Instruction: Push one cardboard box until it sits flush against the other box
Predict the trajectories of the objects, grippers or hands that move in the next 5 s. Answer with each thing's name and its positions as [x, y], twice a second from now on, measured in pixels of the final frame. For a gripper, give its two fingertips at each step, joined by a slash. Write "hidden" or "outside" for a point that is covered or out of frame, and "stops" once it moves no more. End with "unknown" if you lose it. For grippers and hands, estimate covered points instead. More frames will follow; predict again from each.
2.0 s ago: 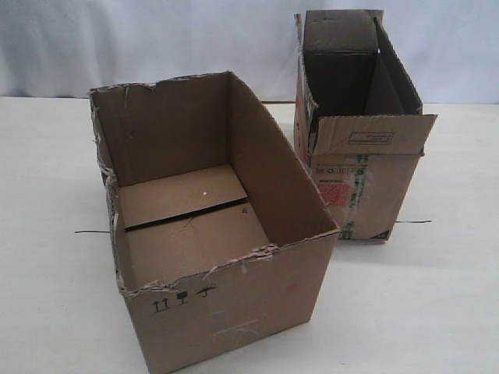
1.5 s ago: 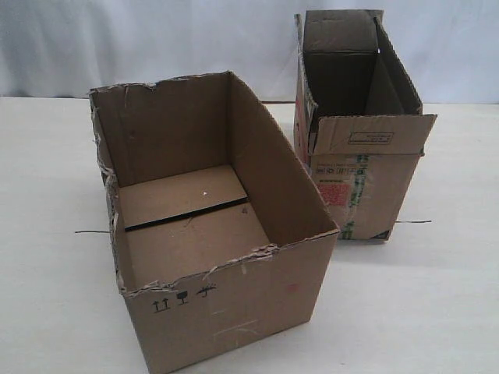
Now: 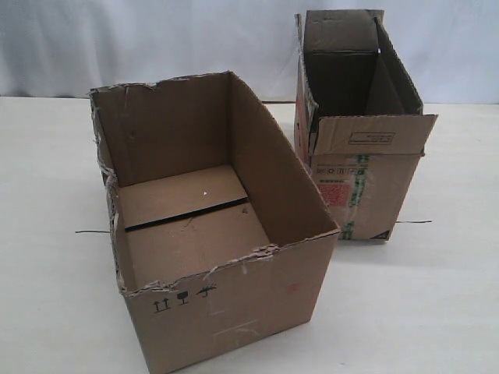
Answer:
wide open cardboard box with torn edges: [212, 221] [212, 221] [212, 221] [211, 219] [207, 209] [201, 189] [196, 168] [194, 164] [193, 161] [188, 148] [180, 137]
robot's left gripper: outside outside [145, 248]/[145, 248] [241, 321]/[241, 321] [209, 282]/[209, 282] [206, 248]/[206, 248] [206, 204]/[206, 204] [202, 221]/[202, 221] [188, 234]/[188, 234] [184, 202]/[184, 202] [178, 177]/[178, 177]

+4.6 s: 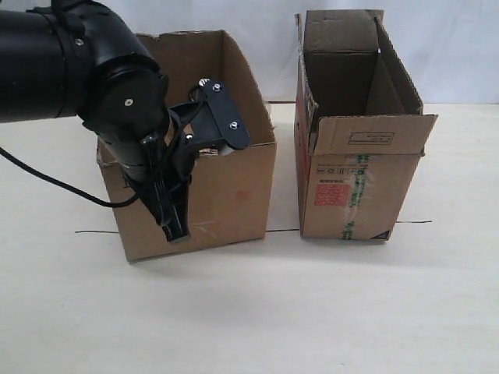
wide open cardboard box with torn edges: [186, 144] [179, 135] [179, 135] [179, 135] [179, 135] [187, 134] [198, 134] [212, 133] [219, 133] stops
robot's left gripper: [176, 194]/[176, 194] [178, 175]/[178, 175] outside outside [55, 102]/[55, 102] [101, 103]/[101, 103] [132, 99]/[132, 99] [160, 94]/[160, 94] [163, 91]/[163, 91] [120, 96]/[120, 96] [126, 134]/[126, 134]

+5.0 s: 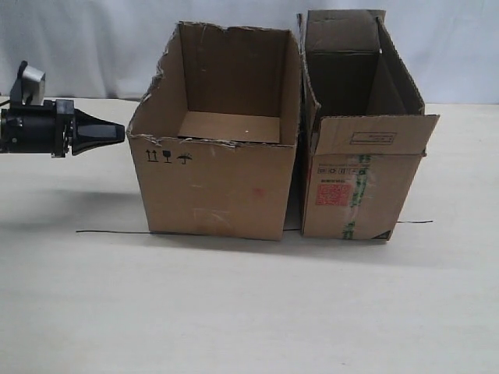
wide open cardboard box with torn edges: [218, 133] [218, 133] [228, 133] [224, 132] stops
robot's left gripper: [126, 134]/[126, 134] [143, 140]/[143, 140] [153, 135]/[153, 135] [12, 62]/[12, 62] outside outside outside outside outside stops

